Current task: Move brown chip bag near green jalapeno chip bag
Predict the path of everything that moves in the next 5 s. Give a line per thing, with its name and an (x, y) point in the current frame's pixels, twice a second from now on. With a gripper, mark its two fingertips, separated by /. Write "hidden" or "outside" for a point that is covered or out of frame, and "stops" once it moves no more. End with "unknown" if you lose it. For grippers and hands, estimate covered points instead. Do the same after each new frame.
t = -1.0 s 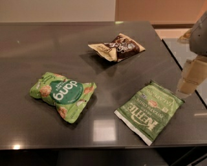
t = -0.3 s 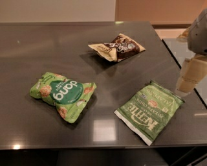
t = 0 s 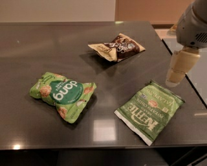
brown chip bag: (118, 48) (118, 48) (118, 48) (118, 48) (118, 48) (118, 48) (118, 48) (118, 48) (118, 48) (119, 49) (122, 51)
robot gripper: (171, 85)/(169, 34) (155, 70)/(156, 23) (141, 58)/(145, 16) (130, 58)/(134, 18) (122, 60)/(125, 25) (118, 63)/(120, 29) (114, 65)/(116, 33) (111, 65)/(112, 37) (108, 61)/(109, 43) (111, 56)/(111, 47) (117, 51)/(115, 46)

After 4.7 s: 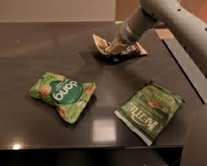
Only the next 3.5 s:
brown chip bag: (120, 50) (123, 52) (129, 55) (138, 59) (147, 62) (153, 64) (152, 64) (148, 68)
robot gripper: (112, 53)/(111, 48) (119, 50)/(117, 46) (128, 49)/(126, 45) (139, 50)/(135, 46) (149, 52)/(145, 48) (154, 53)/(151, 48) (153, 52)/(150, 48) (152, 56)/(149, 44)

